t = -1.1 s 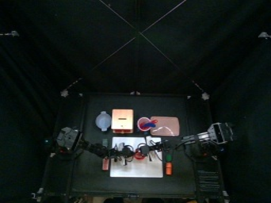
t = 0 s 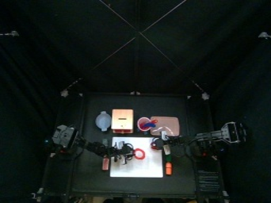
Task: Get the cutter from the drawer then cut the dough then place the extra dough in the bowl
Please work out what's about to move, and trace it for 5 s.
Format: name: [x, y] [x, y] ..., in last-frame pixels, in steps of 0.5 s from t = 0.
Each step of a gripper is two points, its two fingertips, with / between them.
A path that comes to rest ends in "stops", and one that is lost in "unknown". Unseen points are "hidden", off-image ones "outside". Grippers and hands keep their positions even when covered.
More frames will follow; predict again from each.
red dough ring: [139, 154] [139, 154] [139, 154] [139, 154] [139, 154] [136, 148] [128, 134] [113, 122] [102, 119] [103, 122] [104, 121]
robot's left gripper: [134, 148]/[135, 155] [135, 145]/[136, 154] [136, 144]/[137, 152] [136, 144]/[137, 153] [136, 145]/[137, 152] [138, 147]/[138, 152] [131, 133]/[132, 139] [112, 117]/[114, 122] [99, 115]/[103, 119] [99, 114]/[104, 121] [100, 112]/[106, 117]
robot's right gripper: [154, 147]/[153, 143] [152, 147]/[151, 141] [152, 147]/[151, 141] [152, 147]/[151, 141] [152, 147]/[151, 140] [152, 147]/[151, 140] [151, 147]/[150, 140] [148, 147]/[147, 140] stops

